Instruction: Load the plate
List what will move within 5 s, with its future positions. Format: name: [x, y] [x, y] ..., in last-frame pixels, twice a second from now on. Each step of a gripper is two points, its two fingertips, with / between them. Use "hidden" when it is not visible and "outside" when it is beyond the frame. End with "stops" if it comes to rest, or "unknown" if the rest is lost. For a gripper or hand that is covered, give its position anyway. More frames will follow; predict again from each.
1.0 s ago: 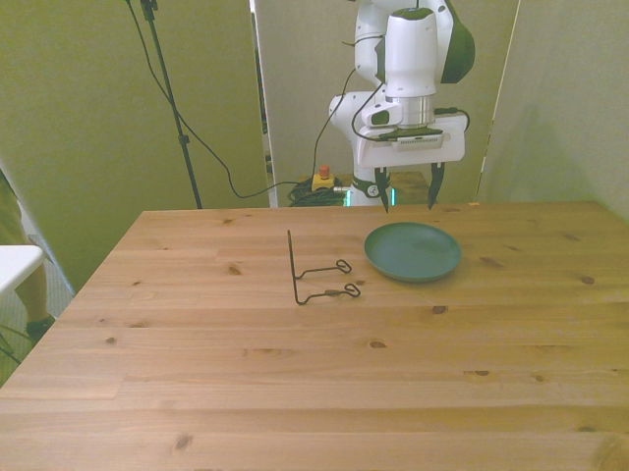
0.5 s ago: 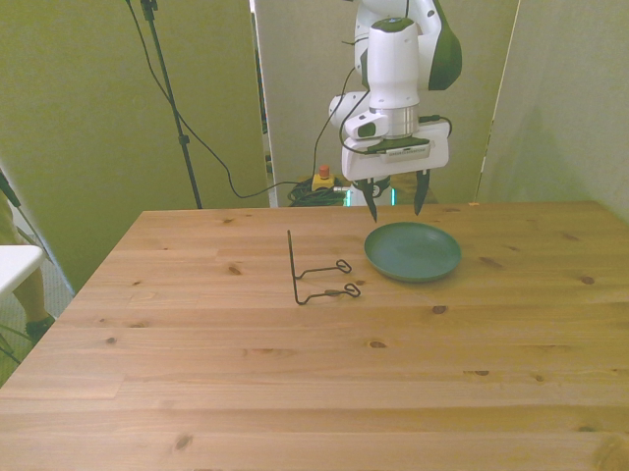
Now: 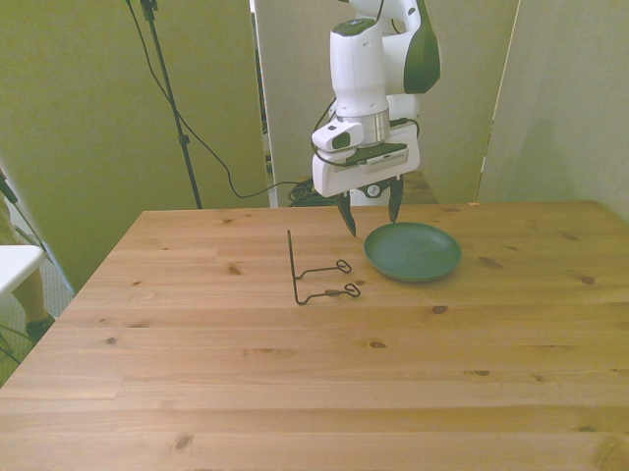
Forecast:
green plate: [413, 252] [413, 252] [413, 252] [413, 252] [413, 252] [413, 252] [415, 250] [412, 244] [402, 234] [363, 213] [326, 214]
robot gripper: [355, 236]/[393, 223] [352, 255]/[390, 236] [356, 273]/[393, 251] [371, 281]/[406, 257] [382, 281]/[410, 260] [383, 278]/[399, 267] [383, 273]/[389, 266] [376, 256]/[381, 249] [362, 231]/[366, 225] [323, 185]/[328, 181] [292, 174]/[298, 171]

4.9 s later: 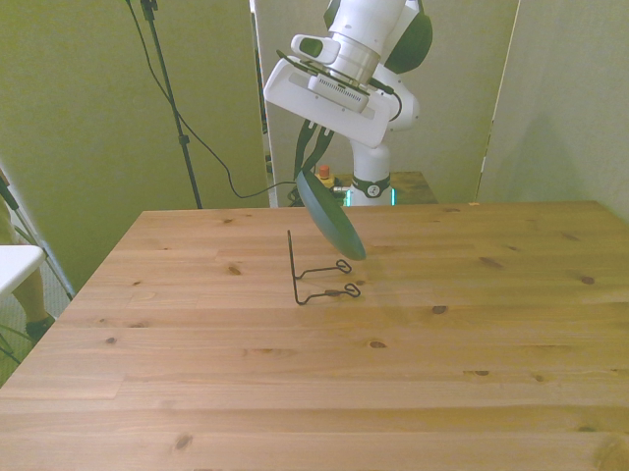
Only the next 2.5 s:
green plate: [331, 215] [303, 209] [292, 206] [294, 216] [305, 233] [313, 247]
robot gripper: [297, 177]/[303, 174] [273, 163]/[279, 162] [268, 156]/[274, 156] [272, 165]/[279, 165] [282, 185]/[289, 184] [291, 201]/[298, 200]

